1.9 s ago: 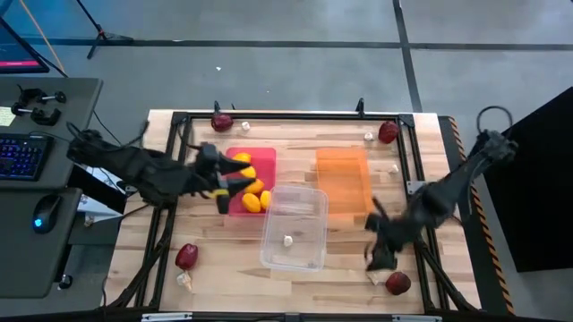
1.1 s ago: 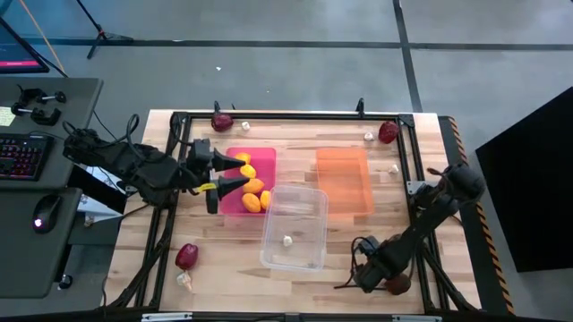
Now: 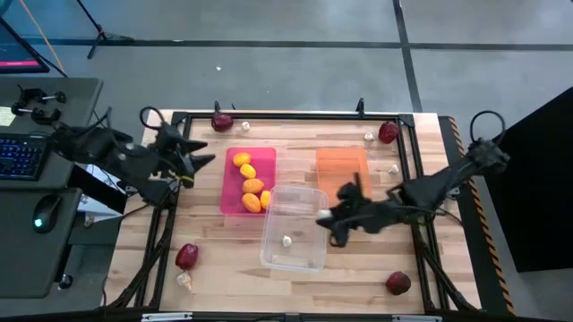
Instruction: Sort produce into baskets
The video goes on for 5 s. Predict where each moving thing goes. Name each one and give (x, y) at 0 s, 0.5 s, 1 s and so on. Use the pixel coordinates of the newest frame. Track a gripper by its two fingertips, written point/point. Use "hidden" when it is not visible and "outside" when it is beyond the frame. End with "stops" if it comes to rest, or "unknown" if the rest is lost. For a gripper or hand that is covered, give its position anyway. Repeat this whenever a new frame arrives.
long-stemmed garlic bulb: (323, 215) (295, 228) (285, 215) (289, 216) (289, 216) (289, 216) (289, 216) hidden hidden (289, 216) (289, 216)
large garlic bulb: (184, 280) (184, 280) hidden hidden hidden hidden hidden hidden (307, 225) (304, 233) (304, 233)
robot's left gripper: (208, 144)/(215, 155) (221, 180)/(225, 193) (199, 271)/(193, 287) (186, 284)/(176, 298) (186, 272)/(176, 284) (192, 276)/(183, 286) (201, 272)/(199, 277) (291, 199)/(291, 207) (308, 206)/(309, 220) (276, 122)/(284, 135) (272, 95)/(279, 107)
robot's right gripper: (318, 221)/(322, 215) (294, 219)/(299, 207) (298, 198)/(304, 184) (299, 194)/(305, 180) (299, 194)/(306, 181) (298, 193)/(306, 181) (300, 195)/(306, 181) (320, 184)/(326, 169) (350, 177)/(359, 163) (372, 161)/(387, 160) (380, 153)/(395, 156)

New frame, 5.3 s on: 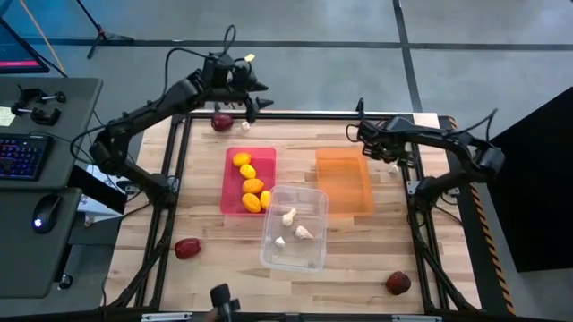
small garlic bulb: (393, 169) (393, 169) hidden hidden hidden hidden hidden hidden hidden hidden (294, 205)
orange plastic basket: (344, 182) (345, 172) (345, 169) (344, 171) stops
robot's left gripper: (268, 89)/(273, 101) (262, 81)/(267, 92) (262, 78)/(267, 90) (262, 76)/(268, 88) (262, 78)/(267, 89) (262, 77)/(267, 89) (262, 77)/(268, 88) (262, 75)/(268, 84) (264, 60)/(263, 70) (279, 110)/(276, 119) (267, 125)/(263, 137)
robot's right gripper: (382, 160)/(396, 164) (386, 162)/(399, 167) (386, 163)/(400, 166) (389, 154)/(402, 161) (394, 158)/(402, 170) (393, 164)/(401, 176) (394, 169)/(399, 175) (393, 162)/(395, 165) (383, 113)/(385, 114) (310, 156)/(311, 155) (290, 205)/(295, 199)

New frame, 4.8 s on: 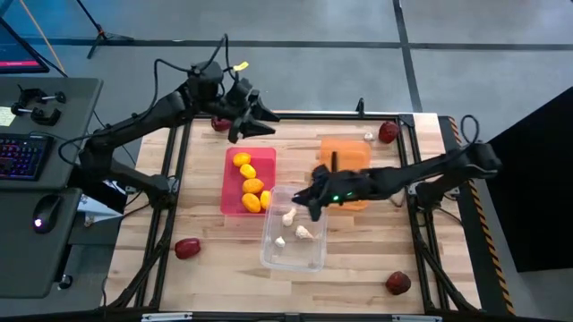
small garlic bulb: (292, 201) (298, 211) (305, 220) stops
robot's left gripper: (279, 120)/(275, 131) (254, 123)/(253, 136) (237, 118)/(245, 127) (243, 120)/(249, 130) (245, 120)/(249, 125) (246, 123)/(246, 124) (248, 118)/(248, 118) (268, 135)/(268, 135) (287, 192)/(287, 193) (297, 208)/(295, 214) (284, 152)/(282, 163)
robot's right gripper: (293, 197)/(294, 195) (287, 212)/(297, 201) (306, 187)/(320, 178) (307, 188)/(321, 179) (307, 187)/(321, 178) (308, 187)/(321, 177) (315, 187)/(329, 177) (348, 207)/(363, 197) (366, 194)/(381, 187) (369, 197)/(384, 189) (379, 252)/(396, 245)

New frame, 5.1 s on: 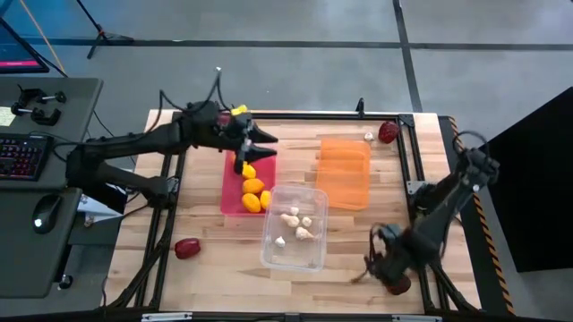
round dark red onion: (397, 284) hidden hidden hidden (390, 279) (389, 278) (387, 277) hidden hidden hidden hidden
robot's right gripper: (384, 265)/(401, 259) (394, 290)/(413, 288) (394, 292)/(412, 289) (388, 290)/(405, 286) (397, 270)/(412, 261) (396, 238)/(409, 228) (388, 275)/(403, 261) (388, 286)/(398, 267) (389, 287)/(394, 265) (383, 281)/(389, 261) (378, 266)/(382, 253)

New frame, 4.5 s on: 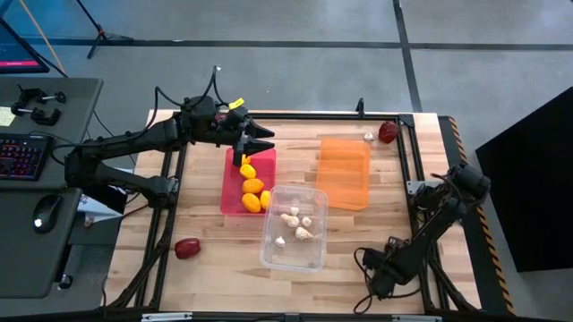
round dark red onion: hidden hidden (366, 185) (351, 162) (348, 167) (338, 173) stops
robot's left gripper: (274, 136)/(274, 145) (273, 134)/(273, 144) (253, 112)/(253, 122) (256, 135)/(256, 144) (256, 136)/(256, 146) (252, 123)/(253, 134) (249, 98)/(254, 108) (258, 79)/(263, 84) (247, 67)/(252, 72) (241, 63)/(246, 67) (241, 63)/(245, 67)
robot's right gripper: (383, 281)/(389, 261) (378, 266)/(382, 253) (360, 184)/(371, 175) (339, 160)/(351, 158) (337, 166)/(351, 164) (335, 164)/(353, 164) (341, 121)/(354, 133) (353, 120)/(367, 131) (358, 128)/(370, 137) (361, 127)/(371, 137) (362, 121)/(370, 132)

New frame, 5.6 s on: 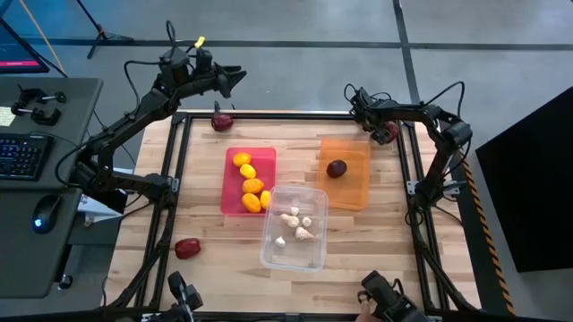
small garlic bulb: hidden hidden (322, 123) (307, 169) (303, 208) (311, 213) stops
robot's left gripper: (241, 68)/(246, 72) (242, 70)/(247, 75) (243, 72)/(247, 76) (245, 75)/(248, 79) (252, 94)/(251, 98) (253, 183)/(253, 191) (214, 224)/(217, 234) (201, 225)/(202, 239) (187, 225)/(190, 246) (182, 229)/(188, 251) (184, 232)/(190, 254)
robot's right gripper: (362, 124)/(371, 134) (367, 132)/(367, 132) (351, 109)/(351, 109) (305, 180)/(305, 180) (303, 211)/(306, 208) (309, 221)/(309, 210) (308, 225)/(310, 212) (303, 214)/(308, 203) (303, 211)/(308, 200) stops

